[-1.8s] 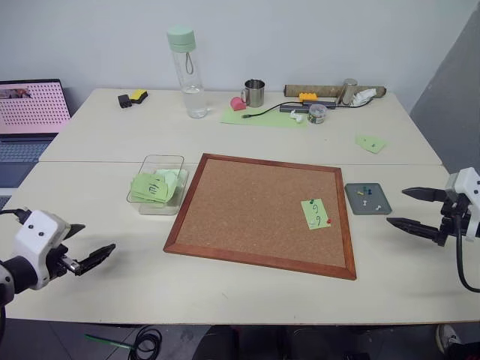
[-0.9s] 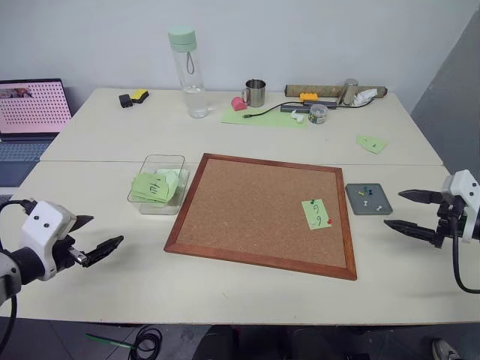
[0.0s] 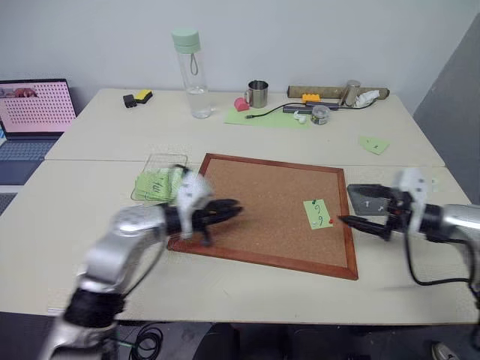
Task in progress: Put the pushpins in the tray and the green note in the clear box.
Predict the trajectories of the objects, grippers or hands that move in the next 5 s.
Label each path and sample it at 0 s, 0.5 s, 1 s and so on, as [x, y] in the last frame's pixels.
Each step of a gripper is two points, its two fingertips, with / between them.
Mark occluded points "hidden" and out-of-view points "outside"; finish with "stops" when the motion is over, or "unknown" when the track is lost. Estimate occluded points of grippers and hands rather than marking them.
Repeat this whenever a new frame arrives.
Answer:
green pushpin: [312, 202] [312, 202] [312, 202] [312, 202] [312, 190] [359, 179] [360, 187] [361, 196] hidden hidden hidden
red pushpin: [329, 221] [329, 221] [329, 221] [329, 221] [327, 218] [329, 219] [329, 219] [329, 219] [329, 219] [329, 219] [341, 200]
left gripper: [239, 202]/[243, 209] [266, 209]/[268, 211] stops
right gripper: [350, 188]/[337, 218] [326, 184]/[311, 207] [316, 191]/[307, 207] [311, 200]/[310, 203] [311, 187]/[310, 191] [359, 176]/[357, 178] [350, 191]/[344, 200] [341, 206]/[330, 221] [331, 212]/[325, 223] [328, 216]/[325, 220] [341, 198]/[339, 201]

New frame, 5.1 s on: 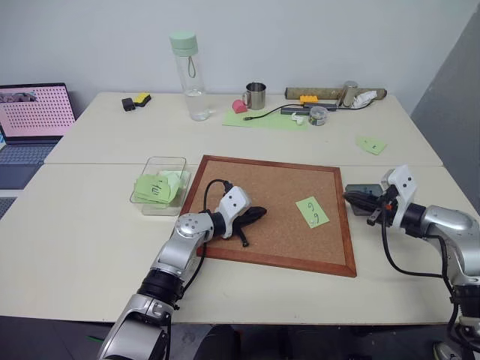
green note marked 66: [313, 212] [313, 212] [313, 212] [313, 211] [314, 202] [315, 194] [313, 182] [306, 173] [303, 172] [302, 173] [294, 179]
red pushpin: [344, 196] [368, 202] hidden hidden hidden hidden hidden hidden hidden hidden hidden
white pushpin: [312, 220] [312, 220] [312, 220] [312, 219] [313, 211] [314, 203] [312, 193] [304, 189] [301, 189] [299, 188] [318, 178]
left gripper: [265, 209]/[267, 211] [265, 209]/[267, 211] [266, 210]/[267, 212] [266, 210]/[268, 212] [266, 209]/[267, 211] [265, 208]/[267, 210] [272, 194]/[274, 196] [296, 177]/[298, 179] [301, 168]/[304, 170] [300, 171]/[302, 172] [292, 176]/[295, 178]
right gripper: [344, 193]/[343, 196] [377, 193]/[367, 198] [341, 201]/[330, 216] [318, 206]/[307, 225] [316, 202]/[309, 215] [314, 198]/[310, 205] [310, 190]/[309, 194] [304, 187]/[303, 191] [300, 187]/[299, 191] [298, 186]/[297, 190] [318, 175]/[317, 179]

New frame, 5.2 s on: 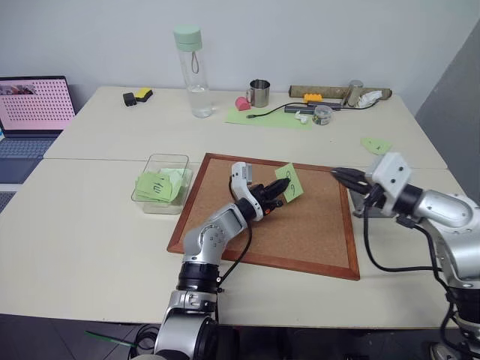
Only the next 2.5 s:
green note marked 66: [289, 182] [262, 175] [231, 168] [190, 162] [179, 172] [169, 180]
white pushpin: [332, 172] [359, 187] [367, 201] [372, 206] hidden hidden
left gripper: [288, 178]/[290, 180] [261, 172]/[264, 173] [231, 166]/[233, 168] [184, 155]/[192, 158] [158, 150]/[177, 156] [129, 148]/[161, 160]
right gripper: [332, 169]/[330, 173] [352, 168]/[346, 180] [350, 163]/[339, 185] [337, 155]/[326, 184] [327, 160]/[317, 190] [323, 164]/[315, 194]

